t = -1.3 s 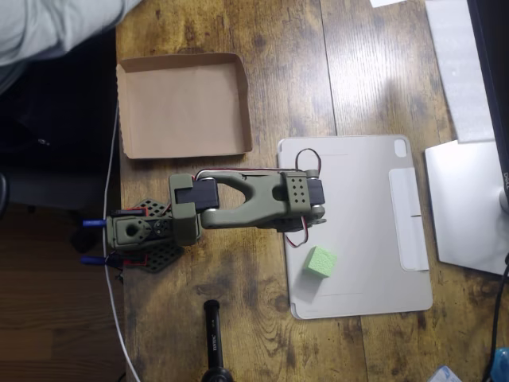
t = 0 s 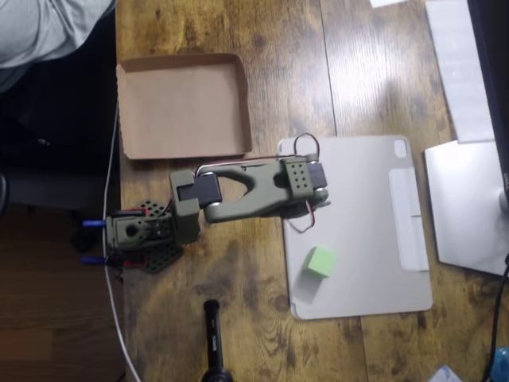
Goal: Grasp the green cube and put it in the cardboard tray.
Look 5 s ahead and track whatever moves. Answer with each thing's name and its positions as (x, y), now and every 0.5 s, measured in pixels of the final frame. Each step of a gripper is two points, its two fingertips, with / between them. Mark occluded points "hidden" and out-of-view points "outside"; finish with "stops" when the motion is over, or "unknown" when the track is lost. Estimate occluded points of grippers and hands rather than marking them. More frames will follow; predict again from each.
gripper: (229, 217)/(237, 217) (254, 208)/(265, 207) (299, 255)/(310, 258) (308, 261)/(320, 265) (297, 257)/(309, 260) (307, 259)/(319, 261) (301, 257)/(332, 266) (294, 259)/(325, 267) (300, 263)/(311, 266) (302, 241)/(311, 243) (238, 143)/(247, 138)

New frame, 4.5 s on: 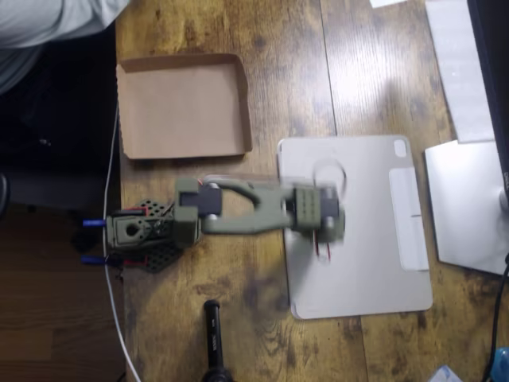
gripper: (302, 241)/(311, 243) (238, 143)/(247, 138) (179, 118)/(187, 110) (186, 149)/(194, 141) (189, 147)/(206, 133) (228, 151)/(252, 139) (235, 197)/(239, 196) (221, 214)/(221, 214) (220, 218)/(220, 218) stops

